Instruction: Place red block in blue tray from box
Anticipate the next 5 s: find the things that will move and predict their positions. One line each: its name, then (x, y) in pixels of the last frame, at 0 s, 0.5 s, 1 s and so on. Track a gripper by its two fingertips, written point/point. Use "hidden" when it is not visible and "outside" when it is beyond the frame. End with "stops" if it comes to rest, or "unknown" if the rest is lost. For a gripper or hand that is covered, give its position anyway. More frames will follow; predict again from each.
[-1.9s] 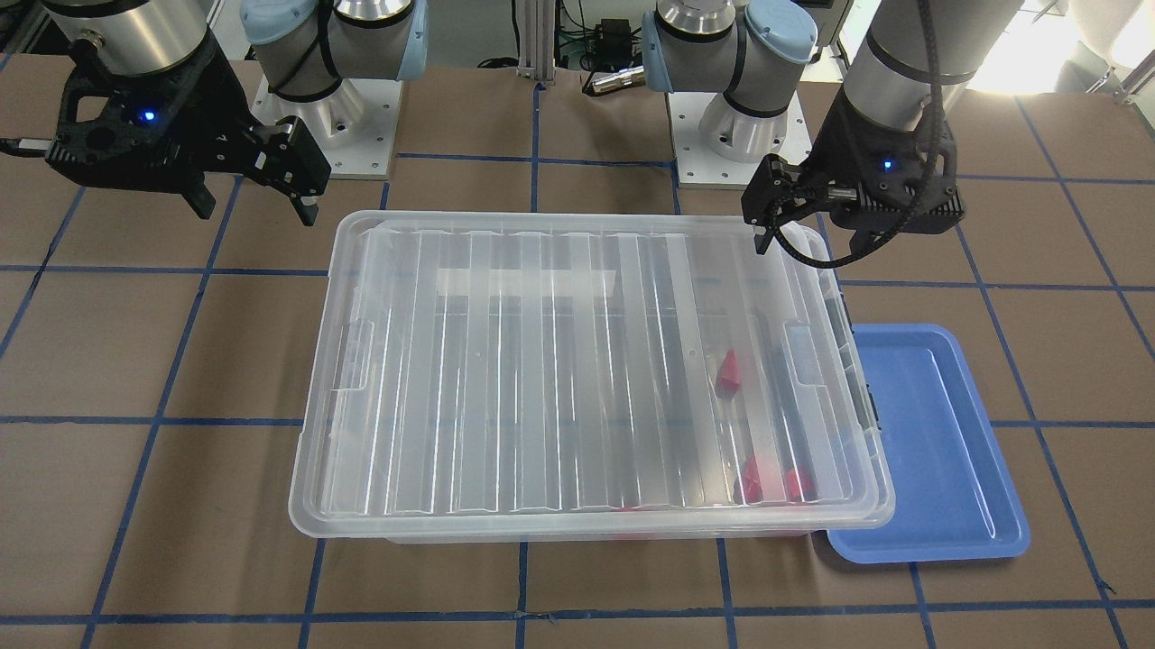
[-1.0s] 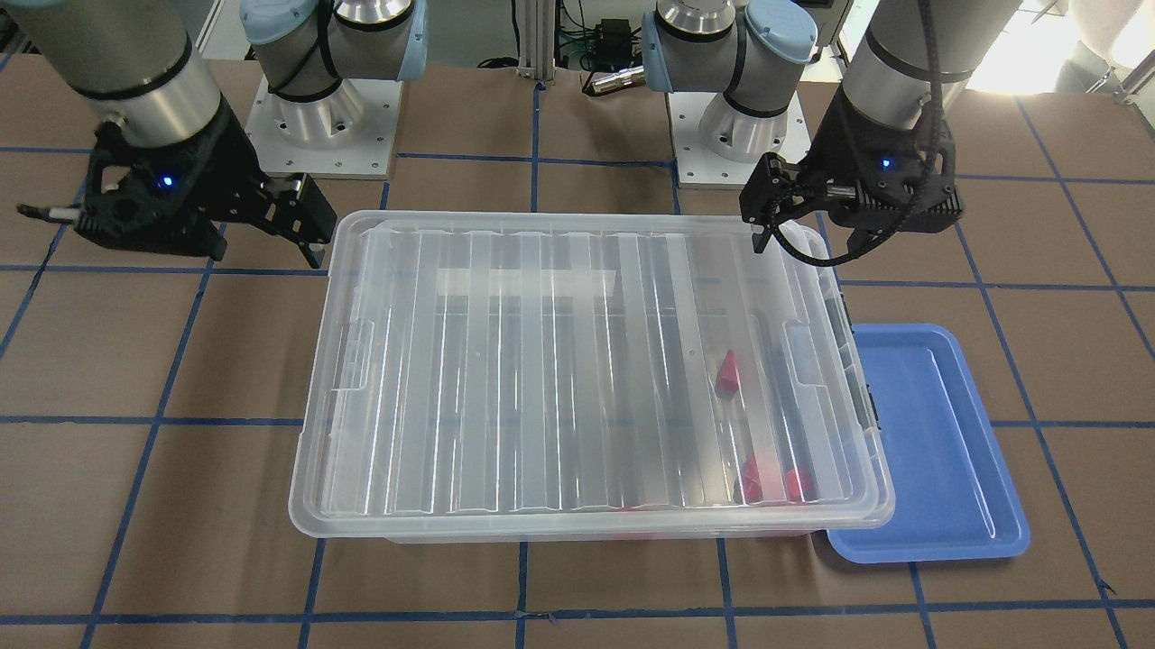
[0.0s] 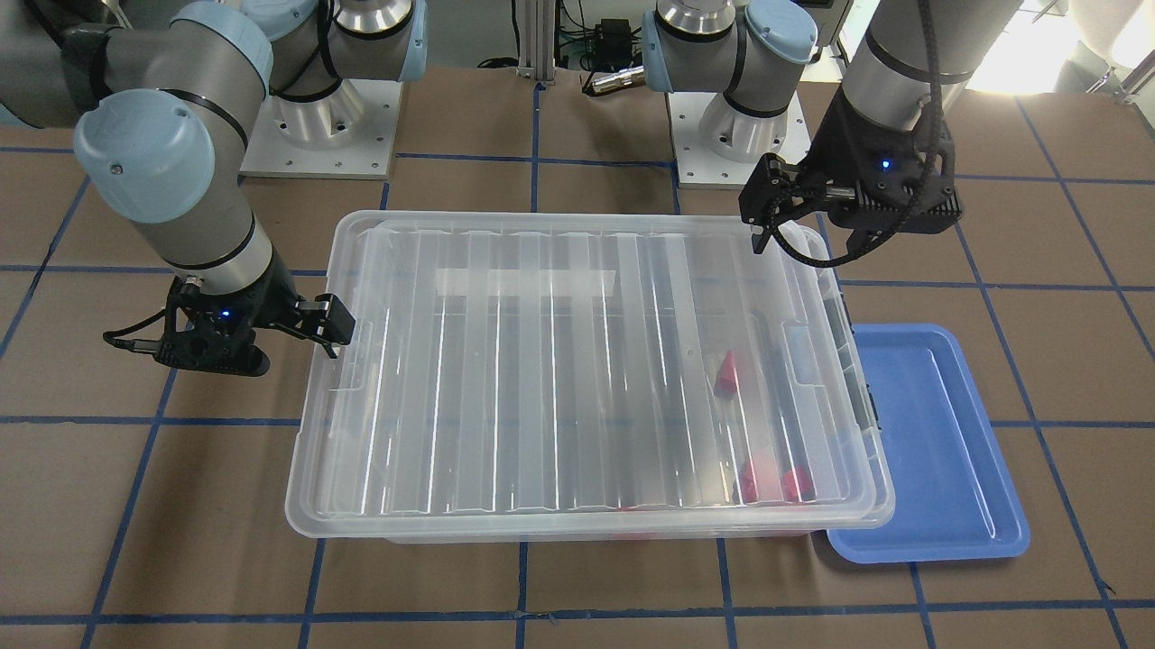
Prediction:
clear plastic box lid: (581, 370) (501, 370) (444, 369) (389, 368) stops
red block: (731, 371) (731, 371) (731, 371) (731, 371) (731, 371) (731, 371) (731, 371) (729, 371) (728, 371) (799, 363) (895, 352)
robot's left gripper: (846, 254)/(759, 250) (845, 255)/(758, 250) (841, 253)/(755, 248) (800, 279)/(724, 265) (772, 315)/(705, 297) (757, 344)/(696, 326) (754, 362)/(694, 346) (748, 374)/(692, 360) (732, 376)/(707, 370) (755, 365)/(730, 359) (886, 346)/(857, 344)
robot's right gripper: (332, 349)/(255, 341) (258, 356)/(175, 347) (183, 354)/(98, 344) (148, 350)/(63, 340) (143, 348)/(57, 338) (197, 277)/(104, 270) (311, 239)/(218, 228) (324, 236)/(231, 227) (325, 235)/(232, 226) (322, 235)/(229, 226) (225, 249)/(128, 242)

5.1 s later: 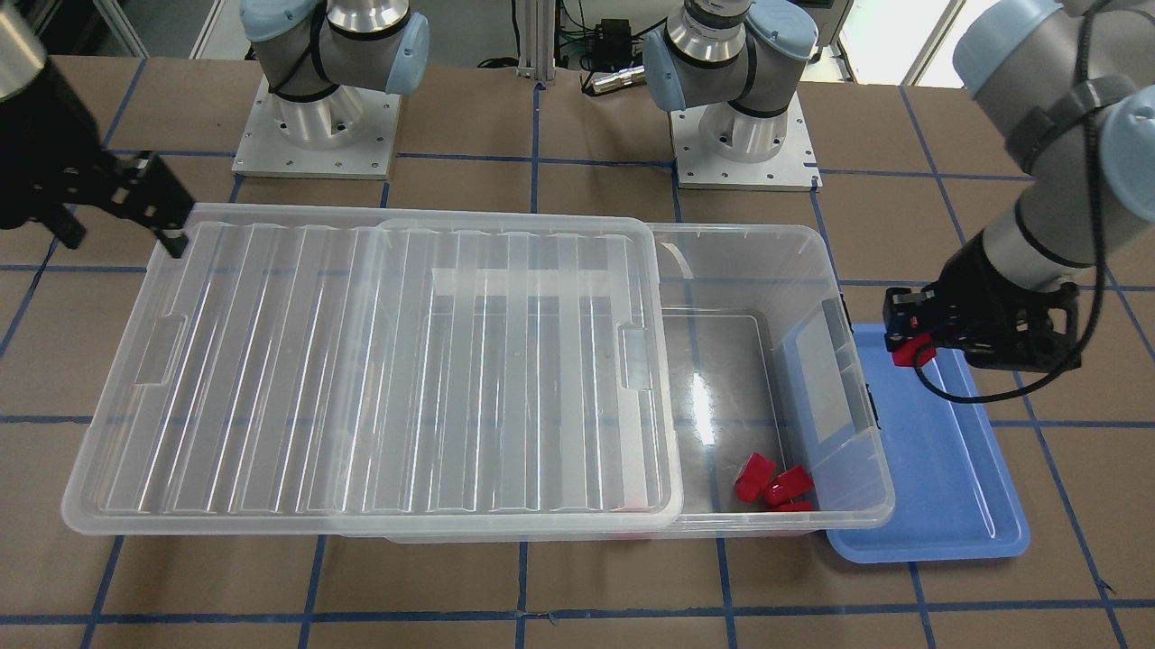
clear plastic box lid: (386, 368) (386, 368) (386, 368) (410, 368) (456, 369) (502, 369) (539, 370) (574, 370) stops
red block: (911, 350) (911, 377) (911, 405) (911, 418) stops
robot's left gripper: (912, 348)/(884, 346) (956, 395)/(931, 392) (928, 414)/(905, 411) (942, 412)/(898, 411) (1005, 378)/(934, 375) (964, 312)/(877, 309) (828, 255)/(738, 248) (857, 250)/(768, 247) (832, 246)/(747, 242) stops
robot's right gripper: (181, 250)/(85, 242) (42, 274)/outside (102, 321)/(25, 320) (134, 329)/(59, 326) (178, 336)/(104, 332) (237, 340)/(161, 336) (297, 340)/(222, 332) (303, 343)/(226, 336) (281, 285)/(187, 280) (331, 224)/(231, 226) (336, 222)/(236, 225)

